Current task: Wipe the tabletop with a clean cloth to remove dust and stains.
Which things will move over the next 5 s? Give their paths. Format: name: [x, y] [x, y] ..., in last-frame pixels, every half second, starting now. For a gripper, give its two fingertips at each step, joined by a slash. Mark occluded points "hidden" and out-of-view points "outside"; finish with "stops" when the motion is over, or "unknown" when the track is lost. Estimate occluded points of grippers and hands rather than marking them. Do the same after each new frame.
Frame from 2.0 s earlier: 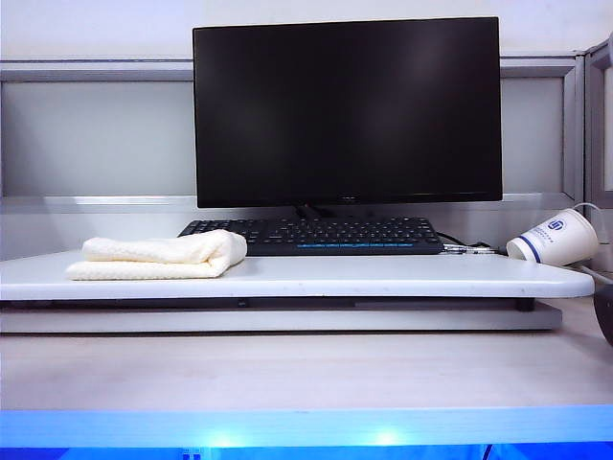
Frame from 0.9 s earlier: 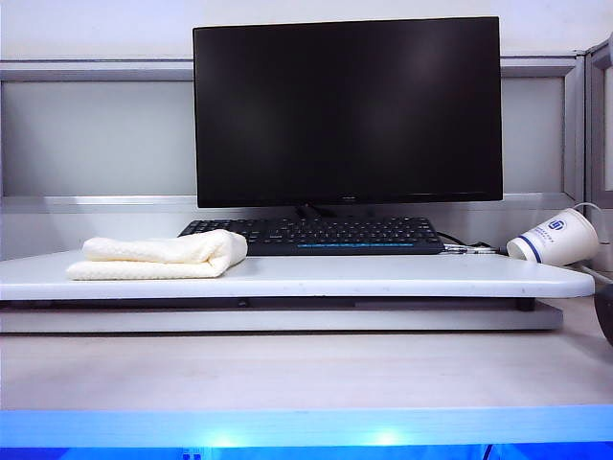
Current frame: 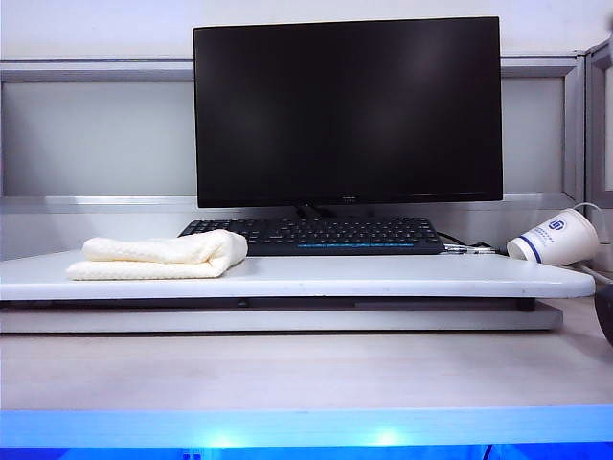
folded cream cloth: [159, 256] [159, 256] [159, 256] [159, 256] [157, 256] [153, 255] [155, 253] [186, 253] [310, 251] [425, 252] [426, 252]
robot's right gripper: [608, 13]/outside outside/[510, 41] [283, 88]/[336, 142] [193, 154]/[248, 202] [175, 206]/[234, 248] [173, 244]/[215, 268] [202, 266]/[207, 268] [231, 272]/[235, 274] [348, 269]/[352, 271] [477, 268]/[483, 270] [478, 261]/[483, 263]

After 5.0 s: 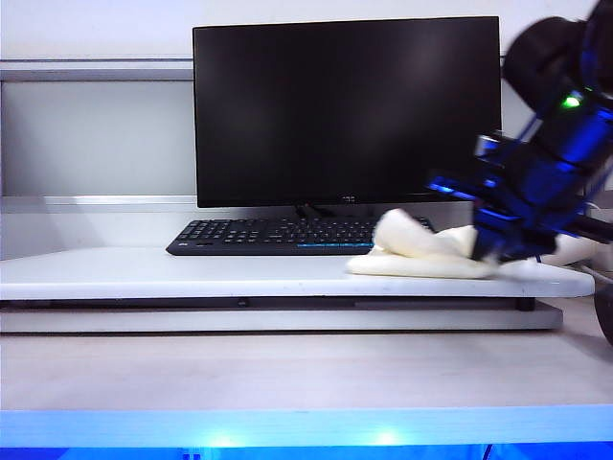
folded cream cloth: [425, 252] [285, 252] [189, 253] [123, 254] [157, 254] [283, 254] [400, 253] [434, 254] [369, 253] [231, 253] [98, 255]
robot's right gripper: [472, 259]/[478, 261] [341, 252]/[345, 254] [177, 260]/[181, 262] [146, 265]/[151, 267] [206, 266]/[210, 268] [326, 274]/[331, 276] [482, 278]/[487, 280] [508, 276]/[514, 278] [418, 273]/[423, 275] [249, 272]/[254, 274] [142, 272]/[147, 275]

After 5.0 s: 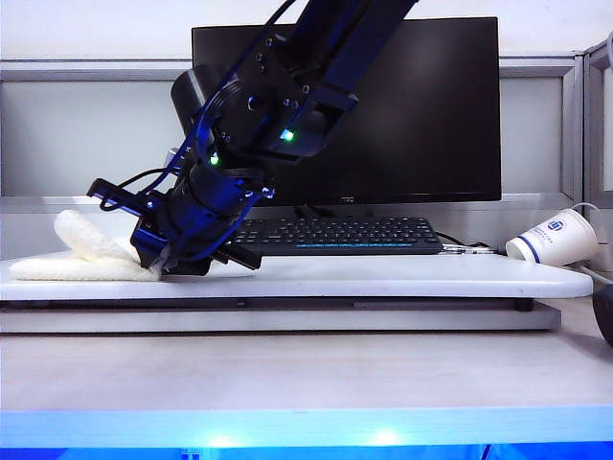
folded cream cloth: [98, 255] [103, 256] [117, 256] stops
white paper cup with blue logo: [556, 240] [556, 240] [556, 240] [562, 242] [580, 258] [584, 263] stops
robot's right gripper: [142, 272]/[148, 275] [123, 263]/[154, 278] [134, 240]/[194, 268] [227, 157]/[278, 180] [326, 85]/[364, 97] outside/[439, 5] [552, 5]/[570, 9] outside outside outside outside

